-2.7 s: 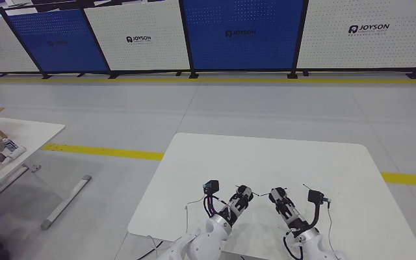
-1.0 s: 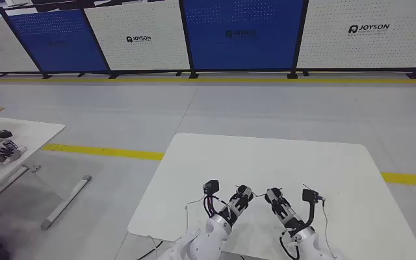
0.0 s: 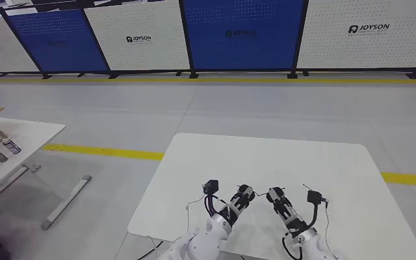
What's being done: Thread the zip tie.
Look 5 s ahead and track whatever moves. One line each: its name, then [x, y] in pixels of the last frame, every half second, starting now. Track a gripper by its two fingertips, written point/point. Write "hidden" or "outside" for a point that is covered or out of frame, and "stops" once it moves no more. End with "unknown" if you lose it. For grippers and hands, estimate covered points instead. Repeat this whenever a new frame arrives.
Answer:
robot's left gripper: [251, 186]/[252, 186] [250, 185]/[250, 185] [253, 186]/[253, 185] [251, 185]/[252, 185] [252, 187]/[252, 187] [251, 188]/[254, 186] [257, 192]/[258, 191] stops

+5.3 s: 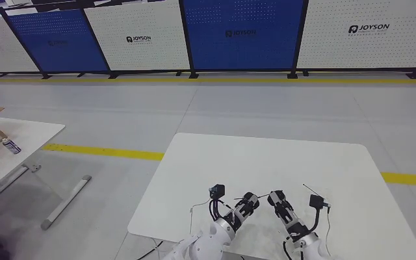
black zip tie: [248, 198] [248, 197] [247, 197] [247, 196] [246, 195] [247, 195] [247, 196] [247, 196] [246, 193] [243, 187] [242, 184]
black zip tie: [269, 194] [267, 194] [266, 194] [266, 193] [267, 193] [267, 193] [268, 193] [266, 193] [267, 190] [263, 182] [262, 179]
robot's left gripper: [257, 195]/[257, 195] [257, 194]/[257, 194] [257, 195]/[257, 195] [254, 193]/[254, 193] [248, 192]/[254, 188] [252, 190]/[252, 190] [253, 192]/[254, 192] [253, 192]/[253, 192] [252, 190]/[252, 190] [244, 181]/[244, 181] [249, 183]/[249, 183]
robot's right gripper: [269, 191]/[271, 192] [267, 192]/[267, 192] [268, 191]/[268, 191] [269, 191]/[269, 191] [269, 190]/[269, 190] [270, 190]/[270, 190] [270, 190]/[270, 190] [269, 190]/[269, 190] [266, 189]/[269, 191] [265, 193]/[277, 199] [254, 197]/[278, 198]

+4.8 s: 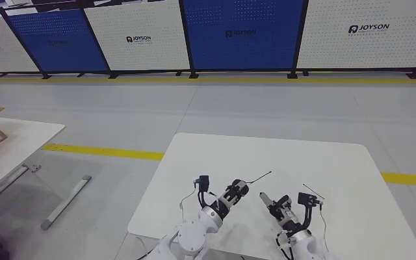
black zip tie: [241, 183] [244, 186] [244, 185] [246, 186] [249, 189] [250, 191] [252, 192] stops
black zip tie: [260, 178] [264, 181] [263, 178] [265, 179] [269, 183] [270, 185] [270, 188] [271, 188] [271, 189] [270, 190] [268, 191]
robot's left gripper: [245, 180]/[245, 180] [248, 183]/[248, 183] [247, 181]/[247, 181] [249, 183]/[250, 183] [253, 185]/[253, 185] [255, 188]/[255, 188] stops
robot's right gripper: [260, 194]/[280, 198] [254, 197]/[278, 198] [253, 200]/[278, 199] [259, 196]/[288, 197] [254, 194]/[270, 192] [254, 193]/[266, 191] [255, 193]/[266, 191] [259, 192]/[263, 191] stops

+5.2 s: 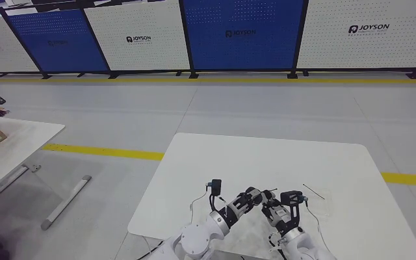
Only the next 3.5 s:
black zip tie: [254, 192] [254, 192] [254, 192] [252, 192] [246, 185] [233, 182] [217, 177] [203, 172]
black zip tie: [268, 192] [266, 193] [265, 194] [263, 193] [252, 188] [239, 185] [223, 179] [209, 174]
robot's left gripper: [259, 189]/[260, 189] [258, 188]/[258, 188] [259, 188]/[259, 188] [260, 190]/[260, 189] [247, 180]/[247, 180] [229, 178]/[229, 177] [218, 170]/[218, 170] unknown
robot's right gripper: [260, 192]/[260, 192] [260, 192]/[260, 192] [260, 192]/[260, 192] [259, 192]/[259, 192] [268, 192]/[284, 190] [288, 195]/[307, 195] [313, 193]/[326, 197] unknown

